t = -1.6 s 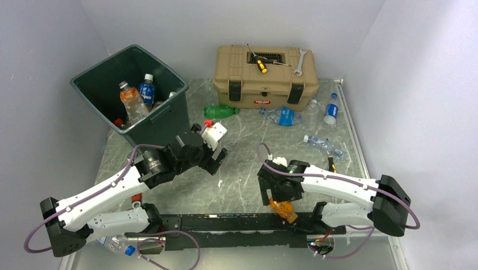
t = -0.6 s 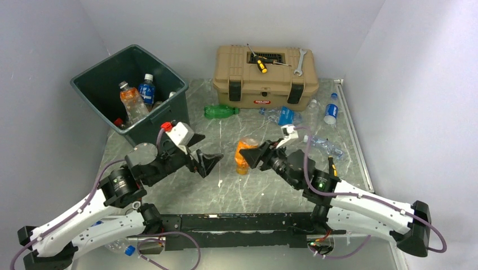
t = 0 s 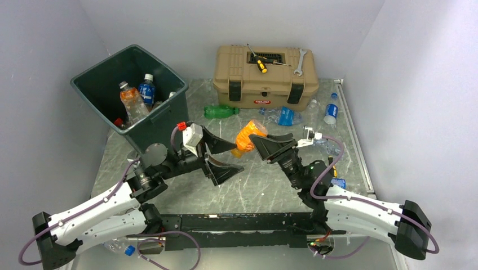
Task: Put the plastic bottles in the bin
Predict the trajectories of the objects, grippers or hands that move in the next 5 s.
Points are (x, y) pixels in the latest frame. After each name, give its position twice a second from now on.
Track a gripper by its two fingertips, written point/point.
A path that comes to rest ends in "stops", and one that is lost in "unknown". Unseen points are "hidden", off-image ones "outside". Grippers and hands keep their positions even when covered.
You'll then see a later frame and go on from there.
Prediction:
orange juice bottle: (249, 138) (250, 137) (252, 136) (254, 134) (237, 104) (201, 76) hidden (139, 103) hidden (128, 97) (128, 97)
clear bottle with orange label: (133, 102) (133, 102) (133, 102) (133, 102) (133, 102) (133, 102) (133, 102) (131, 109) hidden (127, 114) (127, 114)
robot's left gripper: (237, 146)/(244, 167) (236, 139)/(244, 157) (246, 146)/(250, 156) (244, 145)/(247, 153) (228, 124)/(234, 133) (184, 83)/(196, 90) (133, 65)/(147, 67) (114, 84)/(140, 78) (162, 79)/(191, 85) (203, 125)/(219, 145) (204, 127)/(221, 145)
robot's right gripper: (250, 135)/(253, 132) (258, 136)/(255, 131) (262, 137)/(258, 131) (260, 139)/(257, 130) (260, 137)/(267, 130) (269, 143)/(278, 136) (260, 148)/(272, 143) (265, 152)/(277, 147) (261, 141)/(281, 139) (258, 144)/(279, 145) (294, 130)/(312, 141)

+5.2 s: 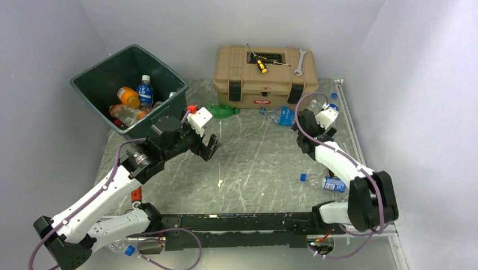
clear bottle with white and blue cap: (311, 114) hidden hidden hidden (317, 95) (260, 120) (255, 136) stops
robot's left gripper: (204, 126)/(221, 143) (204, 127)/(221, 143) (203, 127)/(220, 144) (202, 126)/(220, 143) (201, 127)/(219, 143) (201, 123)/(220, 140) (237, 121)/(249, 138) (252, 125)/(258, 137) (258, 133)/(260, 136) (258, 141)/(259, 147) (257, 134)/(260, 154)
robot's right gripper: (302, 125)/(319, 137) (302, 120)/(320, 130) (305, 119)/(320, 127) (304, 123)/(313, 129) (308, 109)/(318, 116) (263, 147)/(270, 141) (256, 164)/(257, 156) (257, 161)/(258, 154) (254, 161)/(257, 153) (249, 163)/(252, 153) (248, 164)/(250, 155)

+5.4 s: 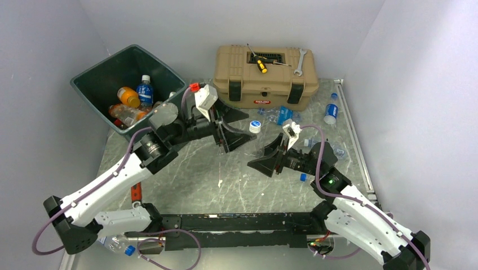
clear bottle with white and blue cap: (256, 139) (241, 122) (220, 100) (143, 71) hidden hidden (145, 108) (149, 104) stops
robot's left gripper: (249, 115)/(256, 134) (256, 120)/(263, 132) (252, 116)/(256, 121) (116, 35)/(129, 36) (113, 77)/(122, 76) (124, 96)/(137, 93) (123, 97)/(147, 93) (126, 99)/(153, 96) (95, 113)/(123, 101) (104, 130)/(124, 110) (112, 134)/(129, 114)
robot's right gripper: (248, 162)/(251, 154) (248, 161)/(252, 153) (248, 166)/(255, 151) (260, 167)/(269, 150) (259, 172)/(267, 157) (257, 170)/(266, 157) (251, 164)/(261, 153) (231, 117)/(245, 114) (215, 114)/(230, 114) (226, 125)/(240, 125) (229, 128)/(243, 127)

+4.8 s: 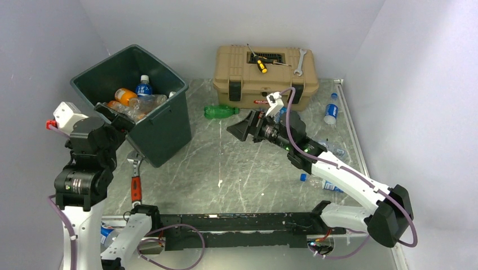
orange juice bottle: (126, 97) (127, 96) (138, 87) (148, 78) (150, 75) (151, 71) stops
clear bottle with white and blue cap: (148, 104) (149, 102) (157, 94) (165, 85) (166, 82) (166, 78) stops
dark green bin: (134, 103) (136, 101) (147, 94) (157, 86) (158, 83) (159, 79) stops
clear bottle with orange label: (125, 111) (127, 109) (134, 101) (141, 91) (141, 86) (141, 81) stops
dark blue label bottle with white cap: (145, 92) (145, 90) (154, 82) (165, 74) (166, 71) (168, 67) stops
robot's left gripper: (107, 136)/(125, 114) (122, 129)/(134, 115) (132, 118)/(137, 112) (135, 105)/(137, 99) (131, 100)/(133, 96) (130, 98)/(137, 84) (114, 109)/(135, 94) (147, 130)/(168, 130) (157, 139)/(177, 141) stops
robot's right gripper: (228, 127)/(242, 127) (233, 125)/(247, 125) (237, 125)/(251, 125) (245, 127)/(260, 127) (248, 128)/(265, 129) (251, 129)/(268, 129) (250, 135)/(268, 135) (253, 130)/(271, 136) (291, 115)/(300, 131) (295, 113)/(300, 128) (294, 119)/(295, 123)

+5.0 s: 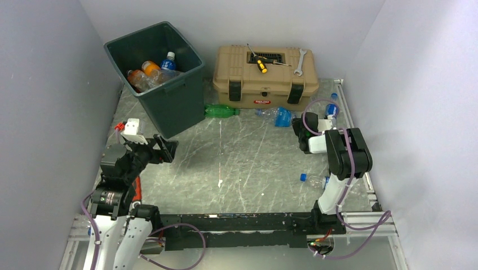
crushed bottle with light blue label: (278, 116) (270, 128) (263, 138) (267, 137) (271, 136) (269, 139) (266, 140) (253, 148) (246, 157) (249, 155) (251, 152)
robot's left gripper: (157, 139)/(177, 141) (157, 139)/(176, 140) (182, 133)/(193, 134) (230, 126)/(239, 149) (253, 131)/(264, 156) (257, 127)/(268, 145) (262, 131)/(266, 137) (235, 102)/(239, 110) (245, 139)/(244, 144) (247, 135)/(246, 143) (245, 119)/(245, 133)
robot's right gripper: (294, 120)/(295, 123) (293, 122)/(295, 125) (280, 133)/(281, 135) (281, 137)/(280, 139) (284, 136)/(283, 139) (283, 139)/(282, 141) (280, 134)/(279, 148) (270, 152)/(282, 141) (254, 165)/(259, 146) (247, 163)/(248, 157) (248, 159)/(250, 153)

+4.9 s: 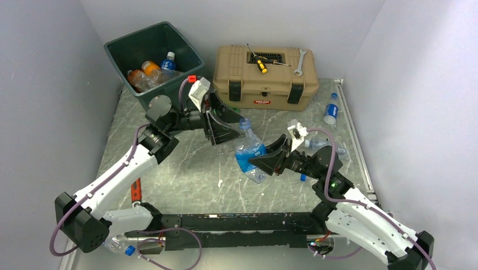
crushed bottle with light blue label: (251, 152) (249, 153) (201, 76) (176, 53) (170, 69) (168, 77) stops
small clear bottle with white cap: (325, 146) (325, 146) (325, 146) (325, 146) (325, 146) (325, 146) (325, 146) (325, 146) (323, 144) (313, 139) (308, 139)
yellow and black screwdriver: hidden hidden hidden hidden hidden hidden (332, 167) (332, 167) (332, 167) (325, 168) (322, 170)
robot's left gripper: (245, 119)/(245, 134) (253, 126)/(253, 130) (220, 64)/(227, 69) (144, 17)/(154, 17) (140, 36)/(168, 37) (158, 81)/(183, 89) (172, 120)/(192, 128) (175, 126)/(195, 135) stops
robot's right gripper: (248, 159)/(250, 154) (247, 159)/(249, 154) (260, 154)/(272, 139) (288, 146)/(306, 144) (294, 141)/(315, 147) (297, 129)/(318, 140) (297, 139)/(318, 143) (301, 138)/(322, 143) (324, 137)/(335, 148) (312, 138)/(318, 145) (307, 134)/(315, 153)

